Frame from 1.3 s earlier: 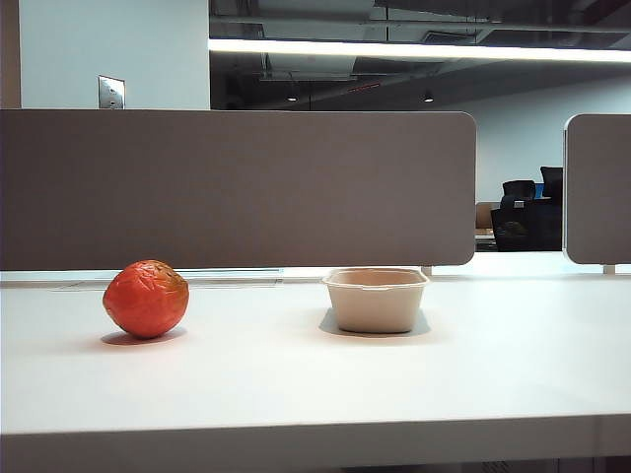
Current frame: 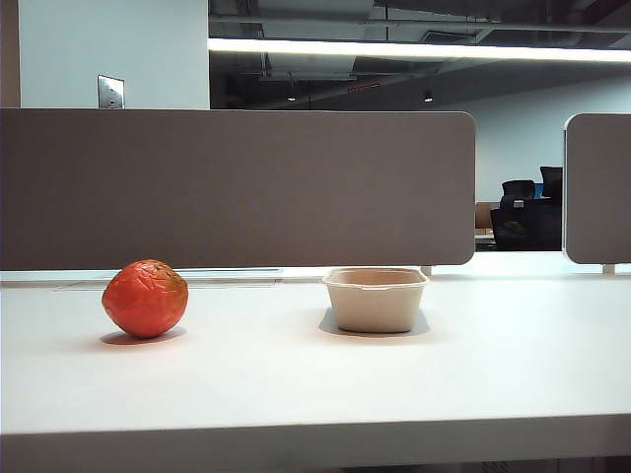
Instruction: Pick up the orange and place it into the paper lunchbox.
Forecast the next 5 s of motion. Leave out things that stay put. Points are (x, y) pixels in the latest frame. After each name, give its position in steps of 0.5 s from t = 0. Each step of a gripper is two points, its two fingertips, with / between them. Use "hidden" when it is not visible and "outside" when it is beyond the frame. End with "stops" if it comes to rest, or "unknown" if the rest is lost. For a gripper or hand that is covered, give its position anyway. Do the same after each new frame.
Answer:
wrinkled red-orange fruit: (146, 299) (146, 299) (146, 299) (151, 296) (207, 239) (345, 226) (381, 271) (377, 285) (381, 286) stops
robot's left gripper: outside (90, 117)/(95, 115) (122, 232)/(194, 217) (117, 309)/(188, 303) (145, 288)/(194, 281) (353, 232)/(397, 217) (342, 278)/(409, 269) (331, 178)/(340, 177) (295, 128)/(300, 127) (170, 109)/(174, 108) (87, 148)/(92, 147)
robot's right gripper: outside outside outside outside outside outside outside outside (513, 4)/(513, 4) outside outside

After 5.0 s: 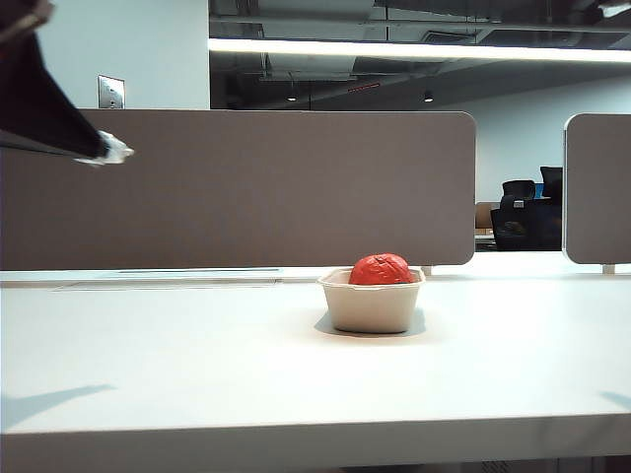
robot's left gripper: (95, 152)/(99, 150) (11, 104)/(16, 102) outside outside outside outside stops

